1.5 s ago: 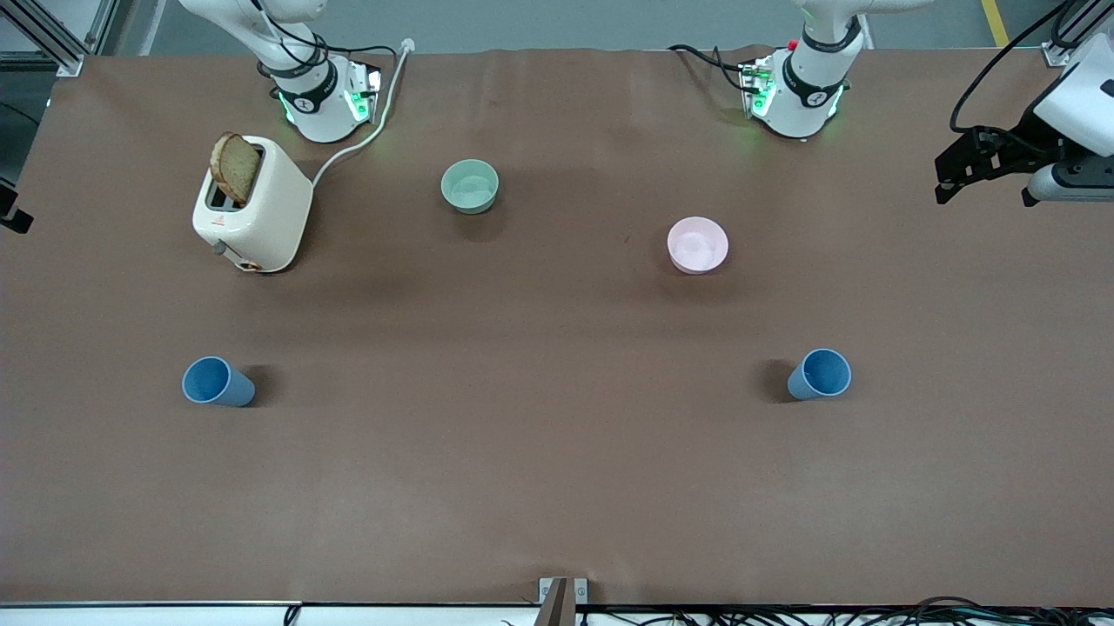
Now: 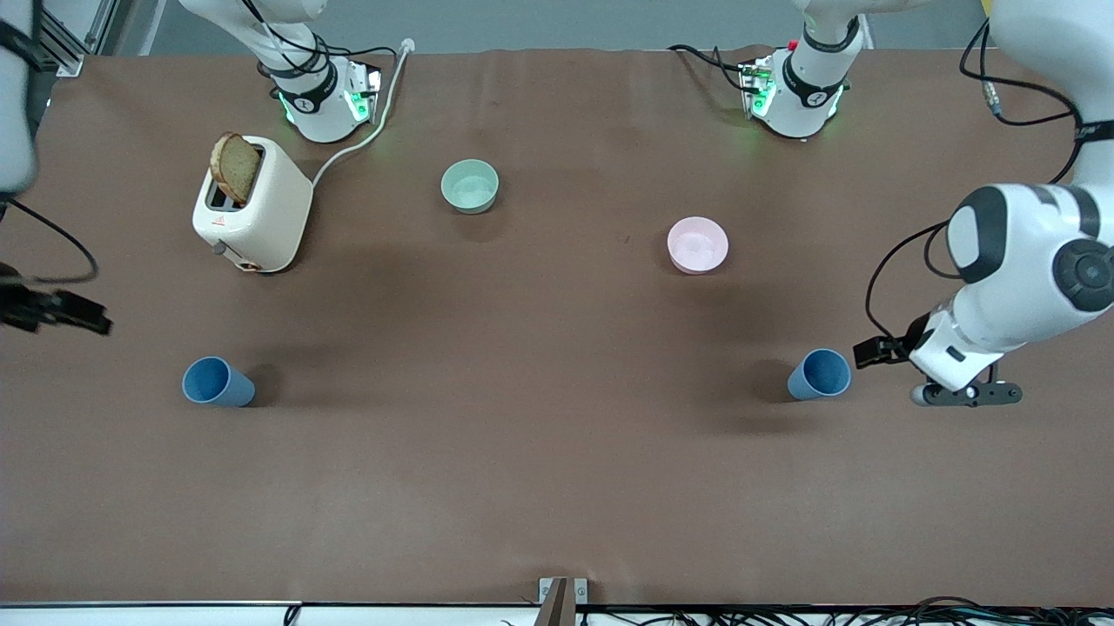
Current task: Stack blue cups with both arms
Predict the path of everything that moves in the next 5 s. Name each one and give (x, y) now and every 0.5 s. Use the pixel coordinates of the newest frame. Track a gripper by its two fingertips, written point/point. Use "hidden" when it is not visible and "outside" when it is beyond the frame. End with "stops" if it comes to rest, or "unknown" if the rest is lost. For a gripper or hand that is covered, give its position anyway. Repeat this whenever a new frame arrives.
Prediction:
blue cup: (216, 383) (216, 383) (215, 383) (209, 383) (204, 384) (223, 380) (307, 364) (392, 349) (478, 309) (544, 284) (565, 294)
blue cup: (820, 376) (820, 376) (806, 372) (750, 357) (694, 343) (644, 331) (610, 326) (576, 321) stops
robot's left gripper: (861, 363)/(915, 362) (832, 369)/(875, 363) (830, 370)/(855, 367) (833, 372)/(835, 371) (793, 368)/(795, 367) (633, 313)/(636, 312) (590, 302)/(592, 301) (573, 320)/(593, 313) (638, 337)/(692, 318) (778, 314)/(847, 298) (882, 253)/(962, 237)
robot's right gripper: (42, 327)/(107, 330) (133, 383)/(188, 381) (157, 389)/(208, 386) (178, 386)/(212, 383) (193, 388)/(196, 388) (161, 385)/(163, 385) (241, 379)/(244, 380) (370, 349)/(372, 350) (464, 305)/(466, 306) (531, 281)/(533, 281) (546, 291)/(548, 292)

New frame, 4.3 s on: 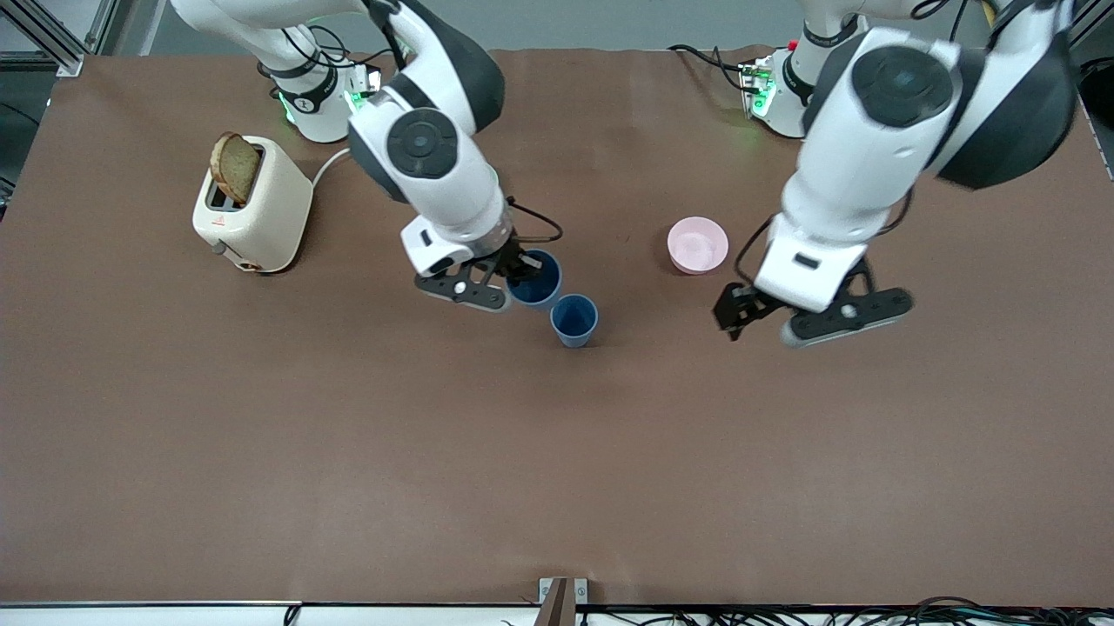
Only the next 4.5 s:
blue cup: (534, 280) (562, 291) (568, 298) (569, 300) (572, 307) (574, 315) stops
robot's left gripper: (735, 333)/(799, 316) (864, 260)/(942, 242) (907, 244)/(988, 237) (950, 206)/(1030, 205) (941, 201)/(1019, 201) (938, 202)/(1016, 201) (942, 203)/(1020, 202) stops
robot's right gripper: (515, 280)/(517, 280) (541, 289)/(543, 289) (548, 296)/(550, 297) (547, 299)/(549, 299) (549, 305)/(551, 306) (548, 304)/(556, 306) (492, 313)/(530, 325) (208, 307)/(272, 330) (17, 221)/(88, 237) (1, 212)/(74, 225)

